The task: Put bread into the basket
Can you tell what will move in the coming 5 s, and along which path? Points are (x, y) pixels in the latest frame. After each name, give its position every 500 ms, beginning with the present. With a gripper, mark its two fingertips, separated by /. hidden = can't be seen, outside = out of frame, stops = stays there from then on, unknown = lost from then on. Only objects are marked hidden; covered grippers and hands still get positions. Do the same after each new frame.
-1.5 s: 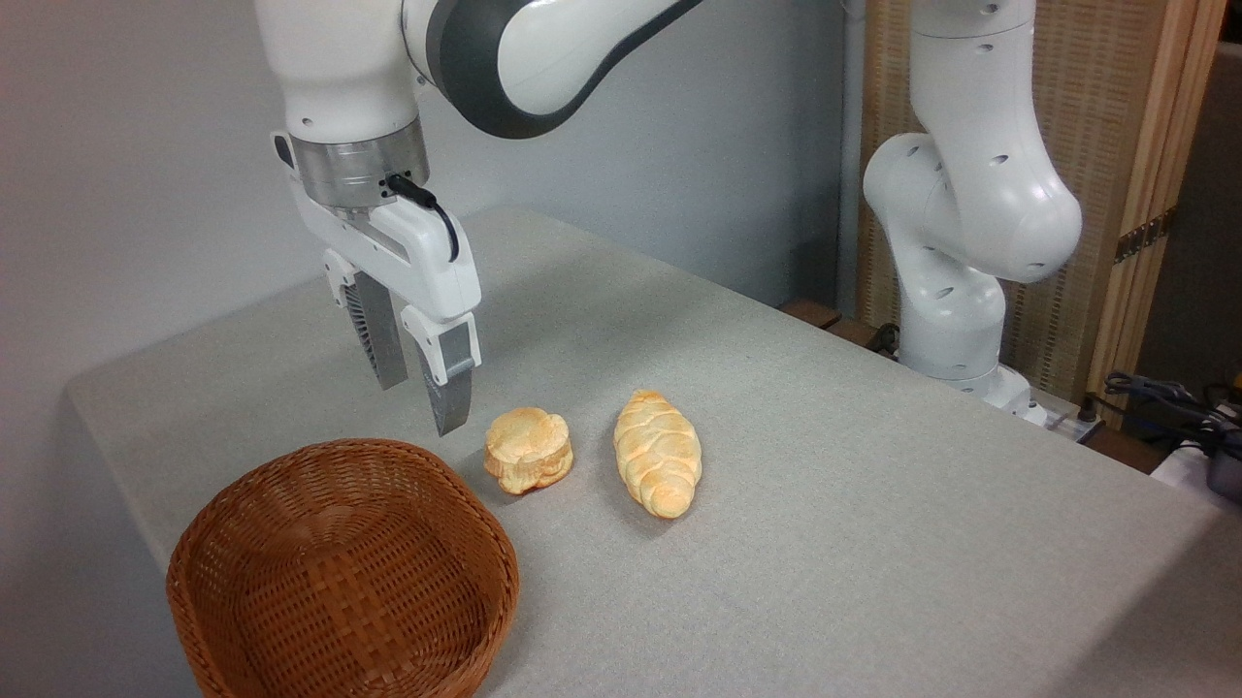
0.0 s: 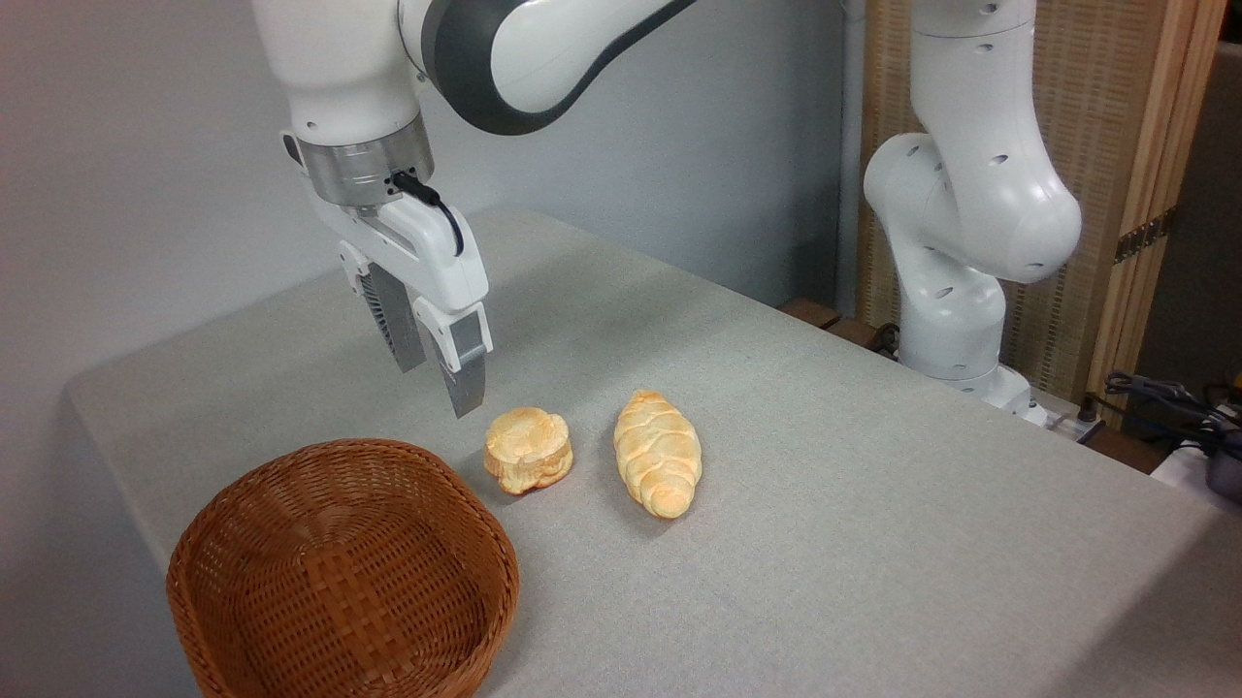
robot gripper: (468, 411)/(411, 368) (470, 405)/(413, 363) (470, 405)/(413, 361) (470, 405)/(413, 361) (471, 407)/(414, 363) (473, 408)/(415, 365) (479, 417)/(421, 375) (508, 438)/(449, 396) (543, 457)/(485, 416) (548, 460)/(494, 419) (550, 464)/(497, 423)

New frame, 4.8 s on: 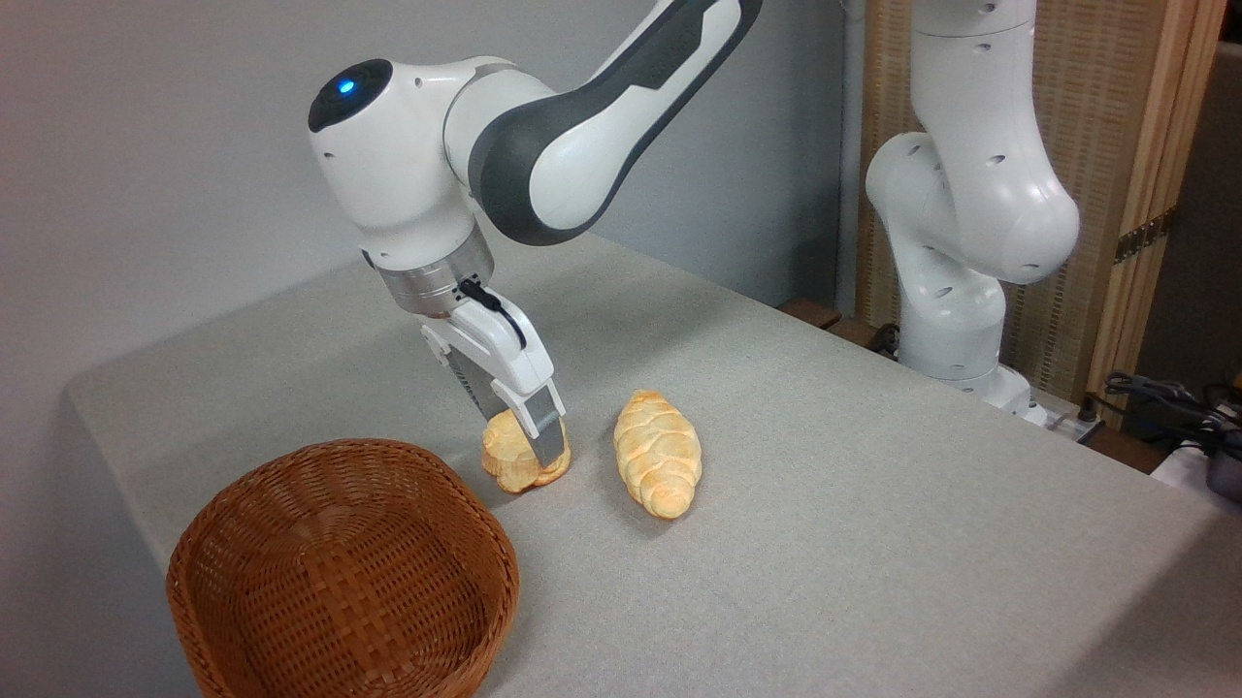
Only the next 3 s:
round bread roll: (526, 450) (526, 450) (526, 452) (464, 431) (401, 423) (334, 467) (295, 504)
robot gripper: (551, 461)/(499, 421) (549, 465)/(497, 425) (536, 459)/(501, 429) (477, 439)/(442, 408) (417, 432)/(382, 400) (363, 470)/(327, 431) (371, 483)/(324, 427)

